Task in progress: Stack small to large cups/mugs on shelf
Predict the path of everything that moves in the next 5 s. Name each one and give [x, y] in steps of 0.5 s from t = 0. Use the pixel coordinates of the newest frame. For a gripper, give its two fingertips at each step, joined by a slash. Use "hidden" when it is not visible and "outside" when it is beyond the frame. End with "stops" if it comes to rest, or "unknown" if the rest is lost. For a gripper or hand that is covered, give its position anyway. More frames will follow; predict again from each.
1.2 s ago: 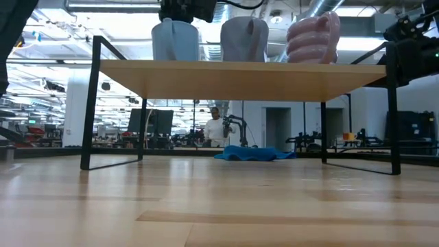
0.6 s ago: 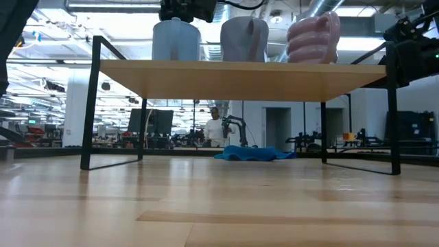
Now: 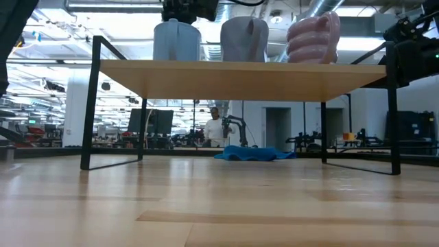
robot's left gripper: [183, 60]/[182, 58] [182, 61]/[181, 57] [185, 52]/[184, 46] [197, 10]/[197, 4] outside outside [123, 32]/[122, 27] [116, 54]/[117, 50] [118, 57]/[119, 53] [119, 66]/[118, 63] [118, 73]/[117, 71]
robot's right gripper: [351, 87]/[351, 87] [351, 87]/[351, 87] [351, 87]/[351, 87] [351, 87]/[351, 87] [349, 80]/[349, 80] [346, 58]/[346, 58] [345, 65]/[345, 65] [344, 71]/[344, 71] [344, 74]/[345, 74] [345, 75]/[345, 75] [345, 78]/[345, 78]

